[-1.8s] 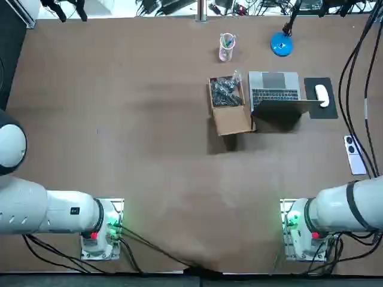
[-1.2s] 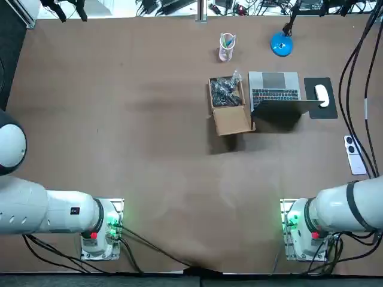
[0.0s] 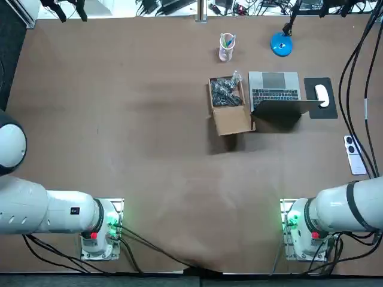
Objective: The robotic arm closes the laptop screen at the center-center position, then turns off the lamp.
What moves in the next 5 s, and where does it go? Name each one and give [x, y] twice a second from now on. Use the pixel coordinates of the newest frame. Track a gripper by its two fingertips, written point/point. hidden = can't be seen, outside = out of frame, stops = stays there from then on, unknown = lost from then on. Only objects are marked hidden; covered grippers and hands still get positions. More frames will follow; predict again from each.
right gripper: [321, 16]/[342, 16] [323, 23]/[346, 22] [323, 53]/[346, 52] [321, 77]/[343, 78] [319, 89]/[332, 90] [314, 96]/[318, 96] [302, 106]/[305, 106] [296, 108]/[299, 109] [292, 107]/[295, 108] [288, 102]/[291, 103] [286, 91]/[289, 91]

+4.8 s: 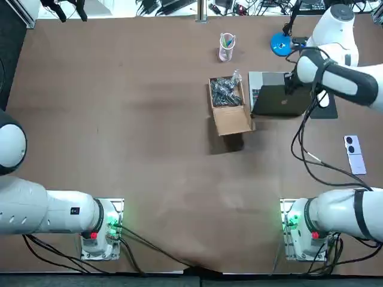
right gripper: [287, 93]/[290, 94] [283, 85]/[286, 86] [280, 77]/[282, 77] [278, 70]/[281, 71] [277, 64]/[280, 65] [279, 56]/[282, 57] [281, 49]/[283, 50] [281, 45]/[284, 46] [280, 44]/[283, 45] [278, 45]/[281, 46] [276, 48]/[279, 48]

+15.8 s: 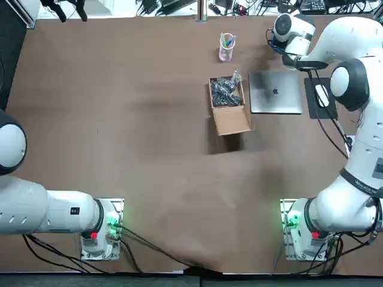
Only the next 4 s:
right gripper: [284, 43]/[287, 44] [284, 40]/[287, 41] [281, 38]/[285, 39] [272, 40]/[283, 41] [265, 44]/[284, 46] [266, 47]/[285, 49] [271, 45]/[289, 47] [290, 35]/[312, 36] [318, 29]/[341, 30]

